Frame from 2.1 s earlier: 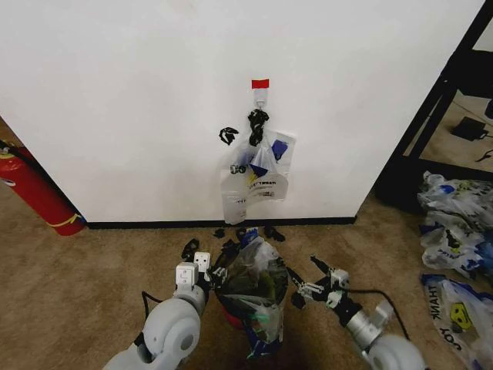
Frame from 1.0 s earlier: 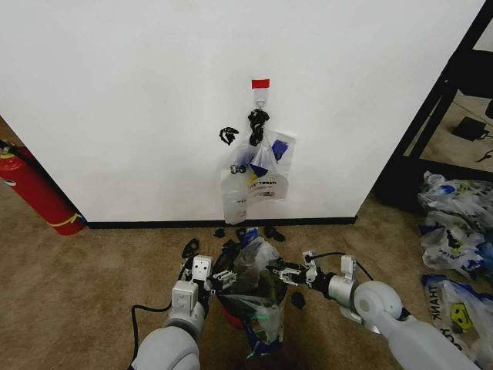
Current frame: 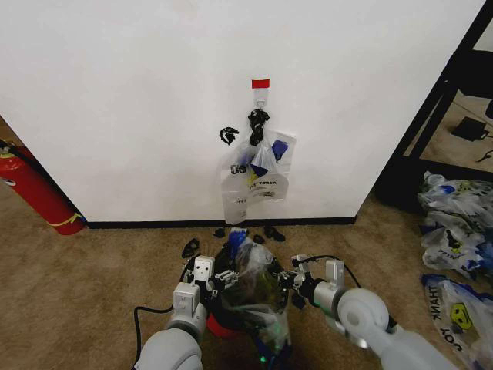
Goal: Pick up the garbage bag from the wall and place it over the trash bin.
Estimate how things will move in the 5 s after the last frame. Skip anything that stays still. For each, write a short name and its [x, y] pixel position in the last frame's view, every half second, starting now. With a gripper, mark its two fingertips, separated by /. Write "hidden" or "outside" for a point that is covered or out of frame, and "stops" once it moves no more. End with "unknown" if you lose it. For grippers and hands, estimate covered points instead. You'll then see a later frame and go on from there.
red trash bin with black rim: [246, 291] [249, 282] [251, 273] [253, 272] [258, 273] [259, 272] [265, 259] [265, 253] [266, 253] [273, 243] [274, 236]
clear garbage bag with blue handles: [255, 297] [258, 288] [261, 280] [262, 278] [264, 275] [262, 271] [265, 262] [265, 256] [264, 254] [274, 242] [278, 235]
robot's left gripper: [202, 255]/[234, 260] [218, 230]/[251, 239] [240, 229]/[266, 239] [244, 232]/[252, 234] [229, 224]/[229, 224] [207, 221]/[207, 221] [206, 219]/[210, 220] [193, 224]/[213, 225] [209, 208]/[233, 213] [199, 215]/[226, 227] [225, 281]/[254, 289]
robot's right gripper: [270, 268]/[270, 268] [281, 246]/[281, 246] [281, 248]/[281, 248] [280, 249]/[279, 249] [288, 248]/[288, 248] [290, 244]/[290, 244] [298, 237]/[298, 237] [301, 235]/[301, 235] [298, 240]/[297, 240] [305, 237]/[305, 237] [306, 233]/[306, 233]

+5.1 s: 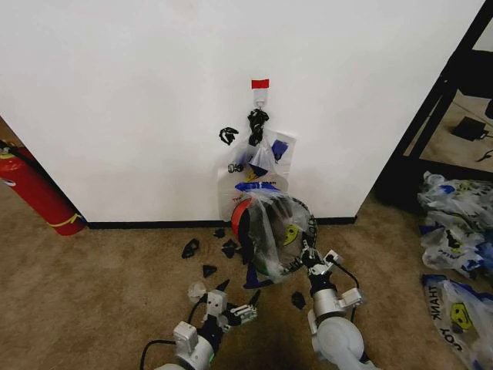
red trash bin with black rim: [274, 235] [269, 237] [269, 236] [269, 238] [265, 242] [266, 247] [264, 250] [255, 252] [247, 256] [241, 261] [240, 259]
clear garbage bag with blue handles: [278, 234] [275, 235] [274, 236] [267, 241] [261, 244] [263, 248] [261, 251] [253, 252] [243, 256] [238, 260] [238, 264]
robot's left gripper: [231, 282]/[259, 291] [239, 275]/[261, 283] [247, 274]/[253, 277] [220, 278]/[220, 278] [203, 276]/[203, 277] [217, 273]/[226, 278] [207, 257]/[224, 282] [206, 228]/[236, 236] [246, 262]/[258, 263] [253, 254]/[253, 254] [245, 252]/[245, 252]
robot's right gripper: [305, 234]/[305, 234] [300, 236]/[300, 236] [299, 237]/[299, 237] [300, 237]/[300, 236] [295, 242]/[295, 242] [297, 240]/[297, 240] [301, 242]/[301, 242] [292, 246]/[292, 246] [277, 248]/[276, 248] [273, 247]/[273, 247] [268, 248]/[268, 248]

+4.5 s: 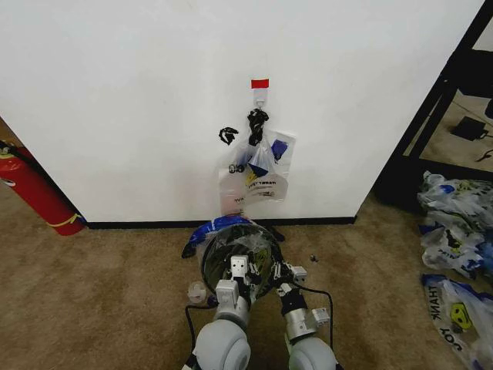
red trash bin with black rim: [241, 261] [240, 259] [239, 258] [237, 258] [233, 259] [226, 263] [226, 264] [237, 257] [247, 250] [255, 244] [259, 242]
clear garbage bag with blue handles: [238, 260] [238, 264] [237, 267] [236, 270] [233, 270] [226, 277] [226, 278] [236, 265] [246, 253] [253, 248] [256, 246]
robot's left gripper: [253, 254]/[253, 254] [245, 252]/[245, 252] [230, 241]/[231, 241] [227, 242]/[227, 242] [237, 245]/[238, 245] [230, 234]/[230, 234] [219, 237]/[219, 238] [234, 244]/[235, 244] [222, 253]/[225, 255] [209, 264]/[227, 276] [208, 269]/[224, 280]
robot's right gripper: [273, 247]/[273, 247] [268, 248]/[268, 248] [270, 250]/[269, 250] [272, 247]/[272, 247] [266, 250]/[266, 250] [259, 254]/[259, 254] [259, 254]/[259, 254] [266, 248]/[266, 248] [279, 242]/[279, 242] [286, 241]/[286, 240] [289, 238]/[289, 237]

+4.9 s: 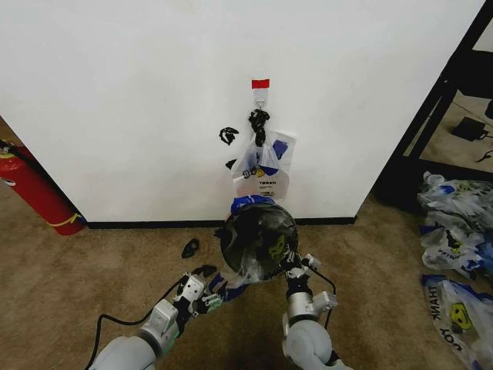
red trash bin with black rim: [260, 242] [258, 243] [255, 244] [251, 247] [251, 248] [255, 247] [245, 260] [240, 262] [239, 262] [237, 265] [233, 266]
clear garbage bag with blue handles: [257, 246] [253, 246] [250, 247] [247, 249] [248, 247] [249, 247] [241, 263] [236, 264] [236, 263] [234, 267] [230, 270]
robot's left gripper: [206, 269]/[225, 282] [216, 271]/[221, 274] [198, 267]/[198, 267] [203, 259]/[204, 259] [211, 256]/[220, 265] [207, 253]/[223, 279] [181, 203]/[206, 223] [190, 214]/[215, 225] [200, 219]/[213, 225] [209, 224]/[209, 224] [203, 225]/[203, 225]
robot's right gripper: [289, 238]/[289, 238] [288, 238]/[288, 238] [286, 241]/[286, 241] [279, 252]/[279, 252] [281, 248]/[281, 247] [284, 248]/[284, 248] [275, 251]/[275, 251] [269, 249]/[269, 249] [268, 248]/[268, 248] [268, 247]/[268, 247] [263, 249]/[263, 249]

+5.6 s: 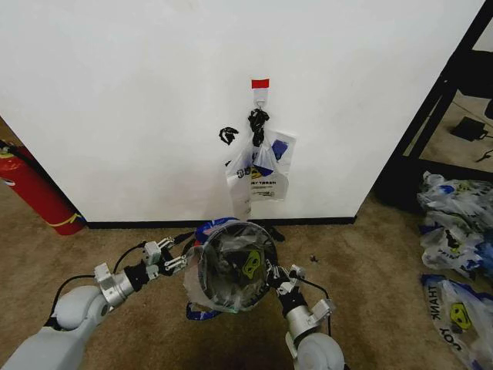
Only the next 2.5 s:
red trash bin with black rim: [236, 264] [244, 270] [257, 275] [261, 270] [252, 269] [251, 269]
clear garbage bag with blue handles: [231, 268] [239, 275] [251, 280] [255, 272] [245, 268] [244, 268]
robot's left gripper: [192, 235]/[202, 247] [167, 219]/[189, 231] [177, 233]/[201, 243] [179, 235]/[203, 245] [180, 237]/[204, 247] [174, 217]/[201, 224]
robot's right gripper: [266, 252]/[266, 252] [274, 262]/[274, 262] [289, 278]/[289, 278] [296, 274]/[288, 269] [299, 267]/[279, 256] [296, 238]/[271, 246]

